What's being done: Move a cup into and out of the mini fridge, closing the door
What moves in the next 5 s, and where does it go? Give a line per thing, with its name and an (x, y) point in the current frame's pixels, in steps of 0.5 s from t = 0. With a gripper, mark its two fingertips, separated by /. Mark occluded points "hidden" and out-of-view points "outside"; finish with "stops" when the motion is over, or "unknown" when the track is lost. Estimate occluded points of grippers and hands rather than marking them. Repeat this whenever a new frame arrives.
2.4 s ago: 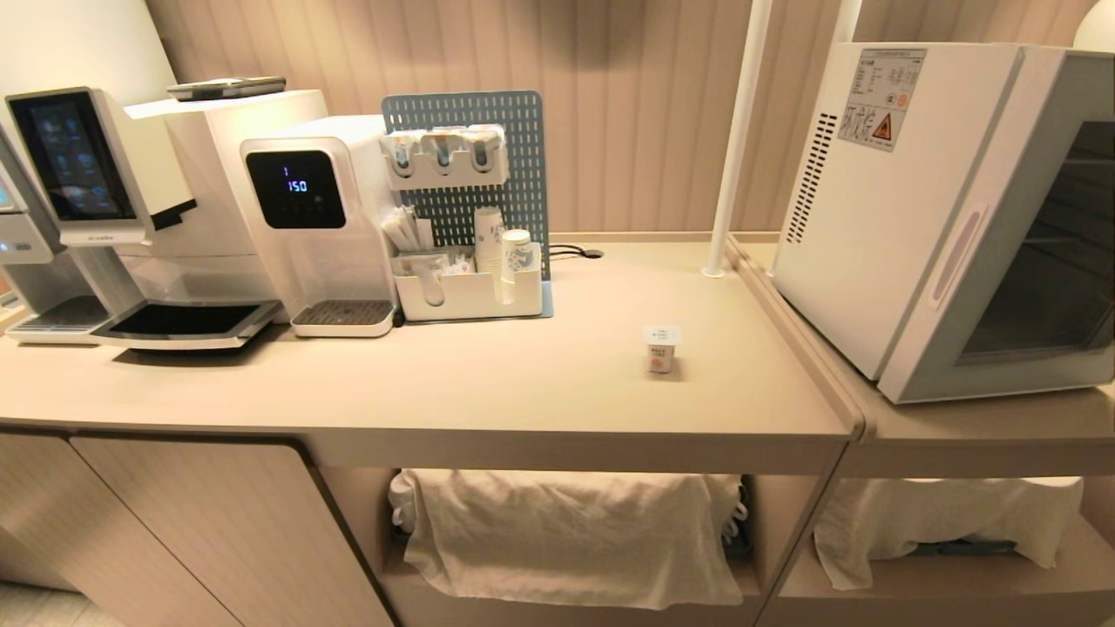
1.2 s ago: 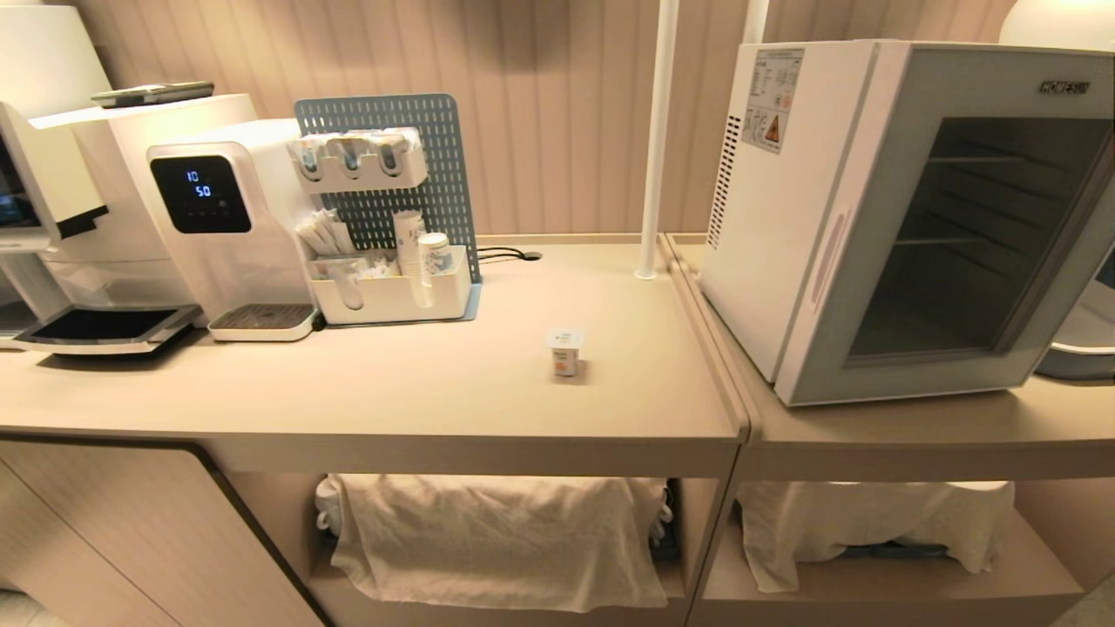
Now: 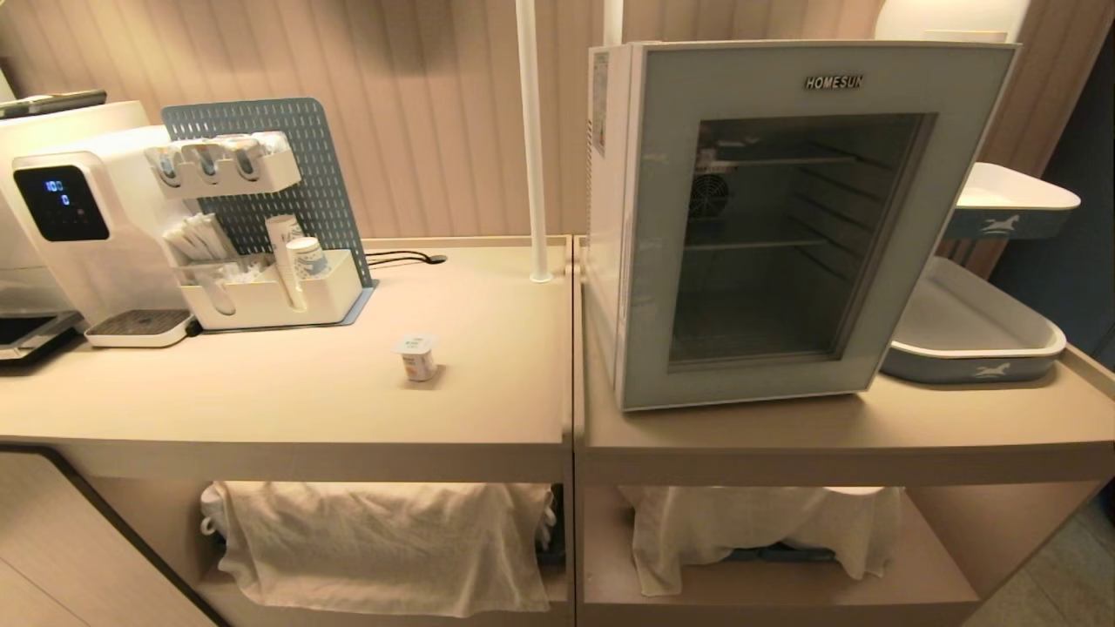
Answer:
small white yogurt cup: (416, 359) (358, 360) (303, 362) (288, 373) stops
mini fridge glass door: (794, 239) (711, 239) (632, 240) (630, 246) stops
robot's left gripper: outside outside outside outside outside outside (143, 198)/(145, 196) (313, 280)/(317, 288) (419, 282)/(428, 306) (457, 295)/(469, 327) (441, 300)/(458, 331)

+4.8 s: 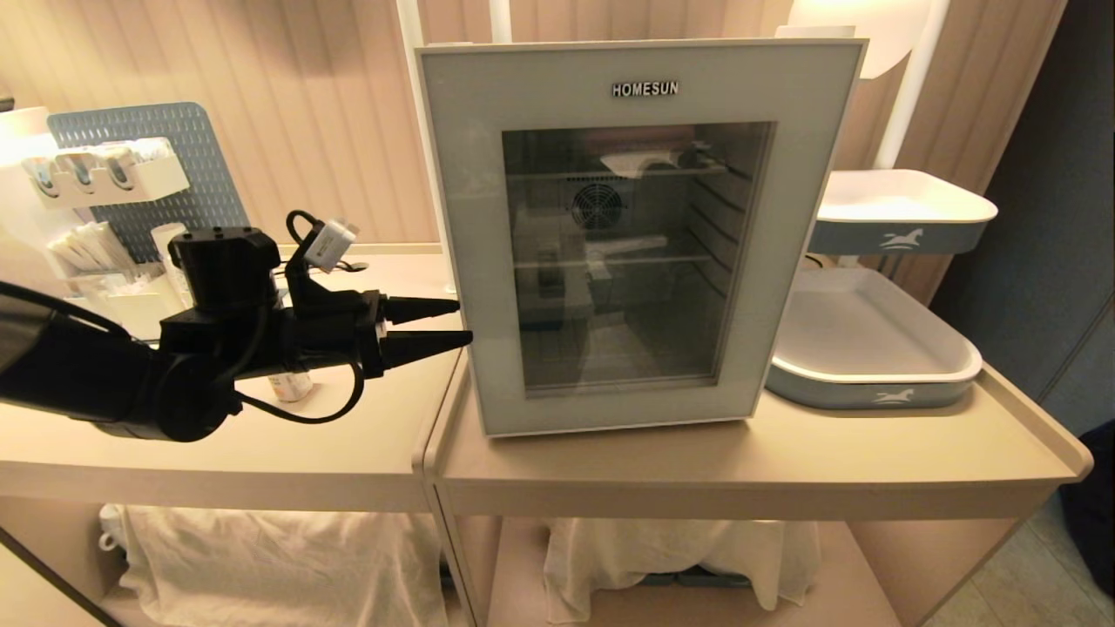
mini fridge glass door: (631, 251) (631, 251) (631, 251) (657, 249) (720, 264) (802, 288) (884, 311) (946, 309) (980, 297) (980, 287) (979, 284)
robot's left gripper: (451, 299)/(467, 329) (440, 285)/(457, 317) (459, 296)/(476, 326) (492, 307)/(505, 336) (529, 323)/(540, 361) (549, 350)/(557, 402) (681, 433)/(698, 595) (591, 366)/(689, 449) (203, 286)/(279, 278) outside outside

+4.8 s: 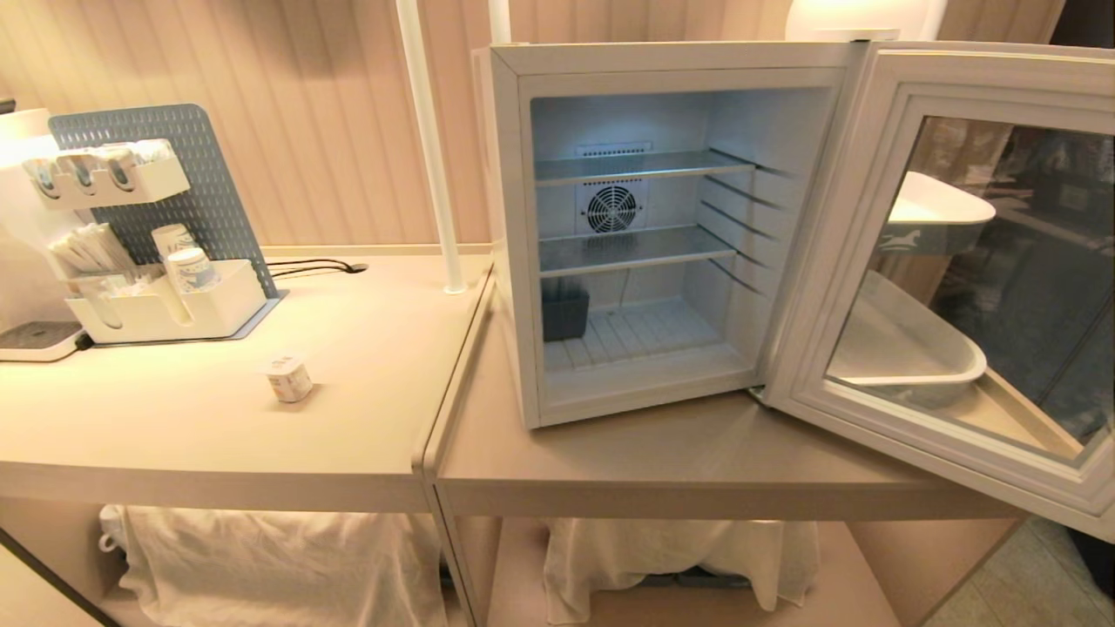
small white yogurt cup: (287, 378) (287, 378) (287, 378) (287, 378) (292, 383) (354, 381) (418, 379) (482, 377) (546, 374) (612, 372) (662, 372)
mini fridge glass door: (979, 284) (979, 285) (979, 287) (979, 289) (985, 287) (1037, 284) (1064, 284) (1092, 284) (1100, 317) (1105, 361) hidden

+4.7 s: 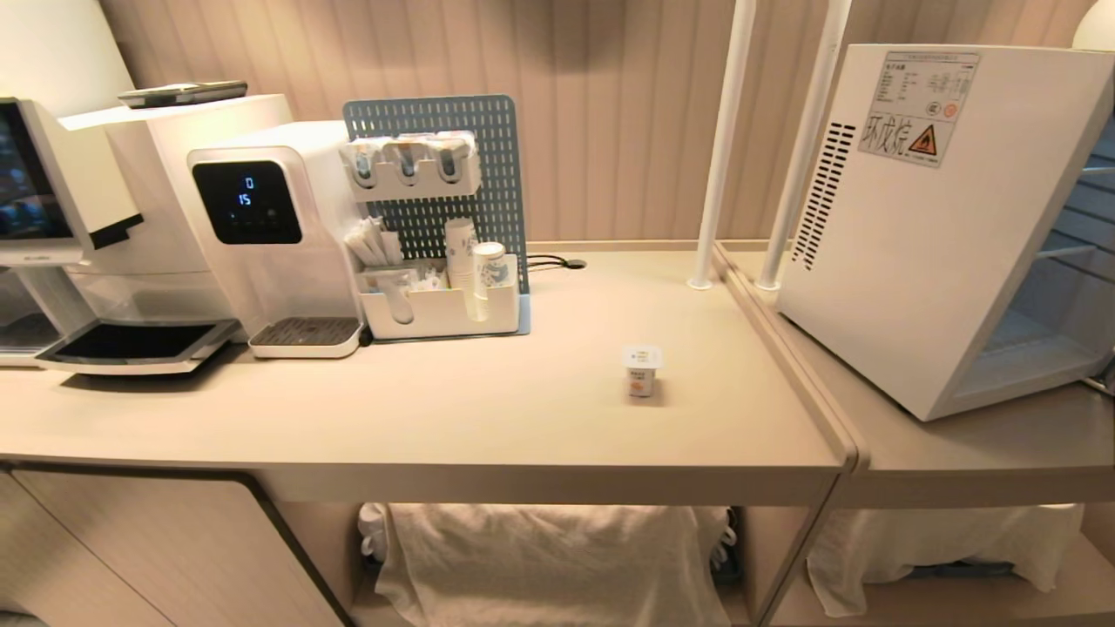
small white yogurt cup: (643, 371) (679, 373) (715, 375) (739, 376) (739, 376) (739, 376) (739, 376) (733, 375) (708, 373) stops
robot's right gripper: outside outside outside outside outside (999, 337)/(1000, 336) (836, 398)/(837, 398) (763, 391)/(785, 375) (718, 386)/(753, 363) (722, 395)/(763, 369) (740, 395)/(784, 367)

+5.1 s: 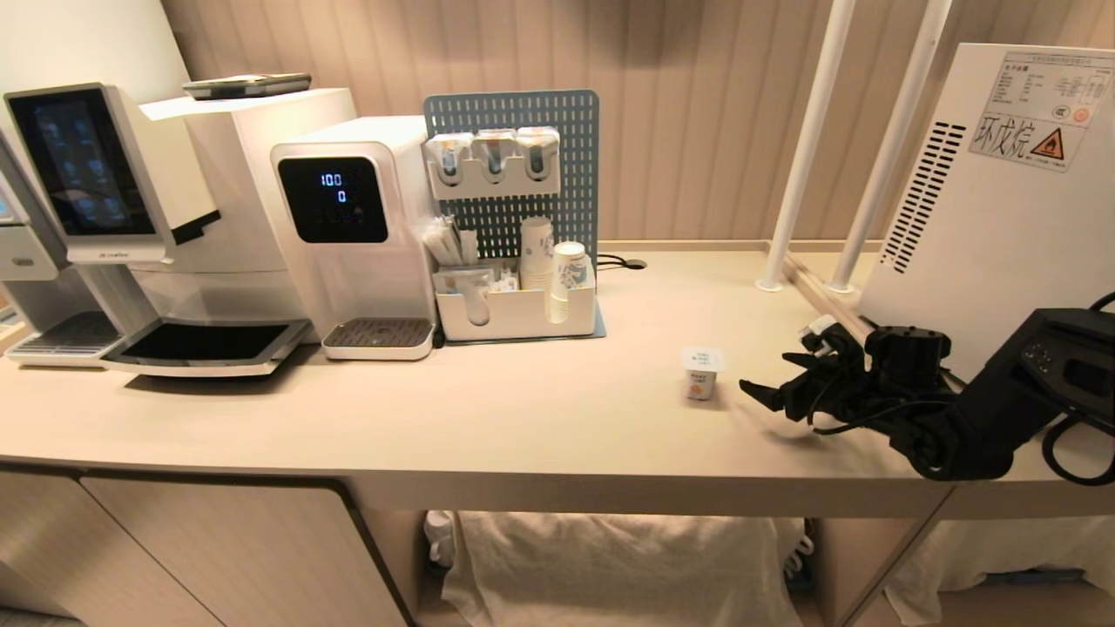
small white yogurt cup: (702, 373) (703, 371) (703, 370) (703, 369) (702, 367) (703, 365) (719, 356) (851, 330) (997, 305) hidden hidden
robot's right gripper: (739, 394)/(784, 366) (713, 405)/(758, 372) (693, 391)/(737, 359) (680, 373)/(723, 344) (671, 380)/(712, 352) (674, 379)/(705, 357) (690, 370)/(706, 360) (778, 348)/(801, 338) outside outside outside

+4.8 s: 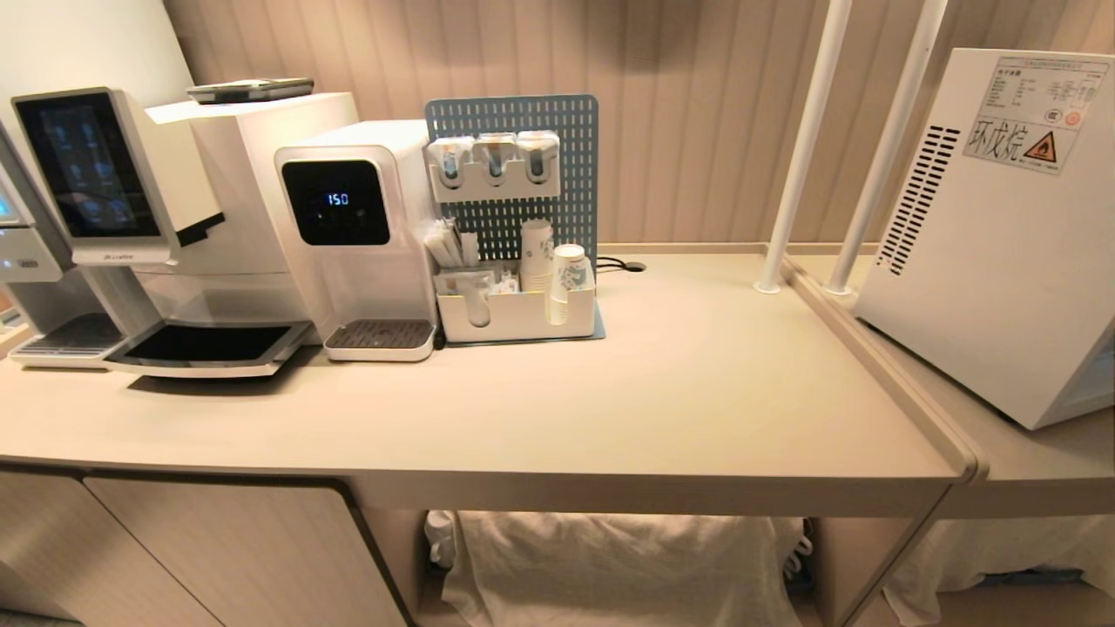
mini fridge glass door: hidden hidden hidden hidden (1098, 346) (1095, 306) (1084, 290) (1089, 310) (1093, 322) stops

